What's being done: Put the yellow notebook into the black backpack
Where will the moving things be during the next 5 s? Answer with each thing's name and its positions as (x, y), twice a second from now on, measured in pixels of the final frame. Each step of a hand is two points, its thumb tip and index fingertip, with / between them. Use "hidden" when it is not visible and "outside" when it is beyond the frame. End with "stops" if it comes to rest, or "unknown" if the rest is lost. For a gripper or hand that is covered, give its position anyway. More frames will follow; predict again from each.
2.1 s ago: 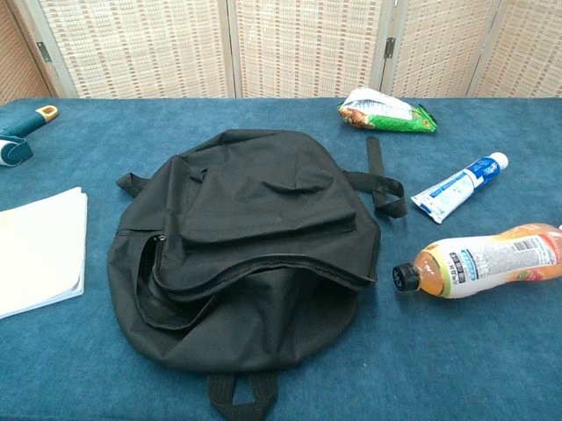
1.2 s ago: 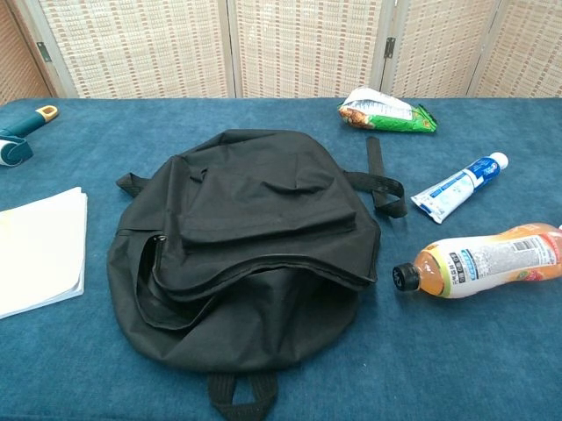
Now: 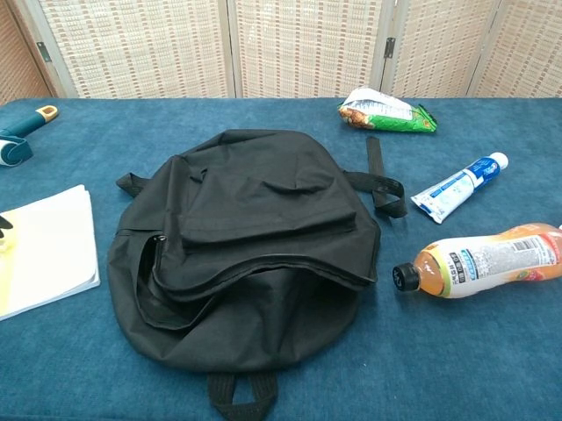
yellow and white notebook: (32, 255) (45, 256) (50, 254) (62, 242) (77, 222) (99, 198) (111, 197) (126, 190) (106, 186) (58, 168) (32, 145)
left robot hand: (0, 285)/(4, 237) (0, 285)/(29, 234) (5, 286)/(39, 235) (24, 275)/(48, 223) (46, 251)/(54, 202) (60, 213)/(69, 177) (64, 206)/(71, 181) (77, 197)/(74, 187) (56, 184)/(52, 178) (15, 150)/(14, 141) (0, 127)/(0, 109)

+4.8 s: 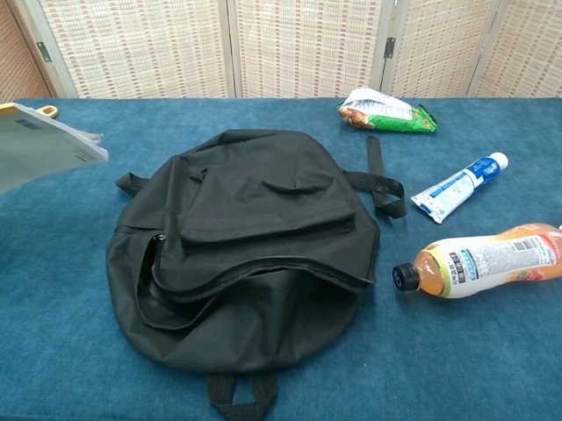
yellow and white notebook: (26, 147) (43, 140) (49, 146) (51, 145) (52, 144) (48, 135) (49, 115) (58, 99) (81, 99) (115, 132) (151, 175)
black backpack: (243, 251) (243, 251) (243, 251) (243, 251) (242, 250) (241, 249) (240, 244) (238, 230) (234, 210) (223, 198) (210, 197)
left robot hand: (0, 127)/(0, 109) outside outside outside outside outside outside outside outside (86, 118)/(80, 103) (156, 194)/(153, 180)
right robot hand: outside (504, 263)/(433, 157) (363, 303)/(304, 215) (341, 276)/(294, 197) (350, 245)/(308, 180) (312, 203)/(292, 174) (285, 149)/(277, 139) (267, 93)/(263, 84) (243, 51)/(243, 42) (194, 39)/(200, 31) (189, 40)/(195, 32)

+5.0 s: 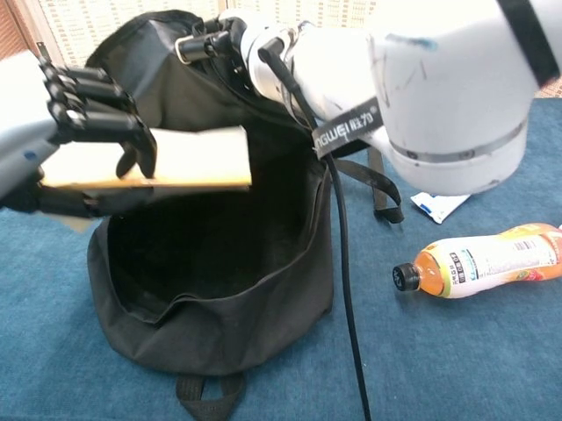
yellow and white notebook: (148, 171) (202, 237) (225, 230) (248, 218) (253, 216) (247, 219) (240, 222) (235, 222) (234, 222) hidden hidden
black backpack: (210, 196) (209, 200) (208, 199) (209, 193) (208, 191) (210, 193) (216, 200) (221, 207) (224, 225) (227, 247) (227, 247)
left robot hand: (152, 191)/(149, 177) (209, 235)/(208, 223) (246, 226)/(248, 214) (264, 228)/(265, 216) (247, 242)/(246, 232) (227, 251)/(253, 213) (185, 245)/(218, 185) (112, 230)/(135, 167) (32, 217)/(47, 160) (0, 210)/(13, 154) outside
right robot hand: (188, 39)/(195, 32) (197, 47)/(202, 38) (187, 50)/(194, 39) (194, 41)/(201, 32) (192, 41)/(198, 31) (202, 45)/(208, 35) (227, 54)/(230, 43) (250, 65)/(250, 53) (253, 117)/(245, 72) (328, 165)/(308, 90) (449, 130)/(426, 85)

